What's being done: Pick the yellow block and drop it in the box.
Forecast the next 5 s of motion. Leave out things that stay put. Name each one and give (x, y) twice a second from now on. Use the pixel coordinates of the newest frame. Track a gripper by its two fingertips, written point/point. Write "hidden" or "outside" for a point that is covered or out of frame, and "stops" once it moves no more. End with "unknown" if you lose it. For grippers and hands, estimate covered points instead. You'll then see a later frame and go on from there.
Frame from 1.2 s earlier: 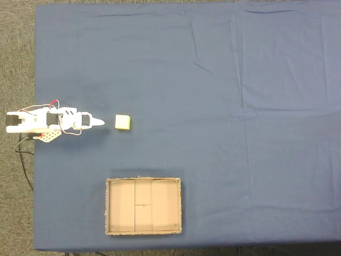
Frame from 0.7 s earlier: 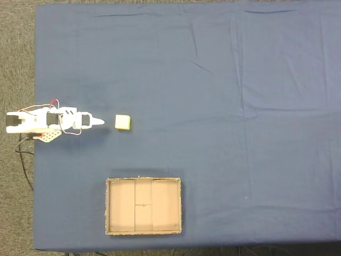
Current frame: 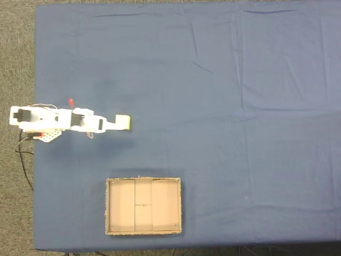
yellow block: (123, 122) (122, 122) (121, 128) (119, 163) (131, 202) (142, 206) (145, 205) stops
gripper: (102, 127)/(123, 127) (111, 128)/(133, 125) (115, 123)/(125, 121) (120, 162)/(128, 161) (129, 213)/(137, 216) (134, 199)/(147, 204) (96, 131)/(104, 130) (107, 126)/(107, 126) (104, 123)/(104, 123) stops

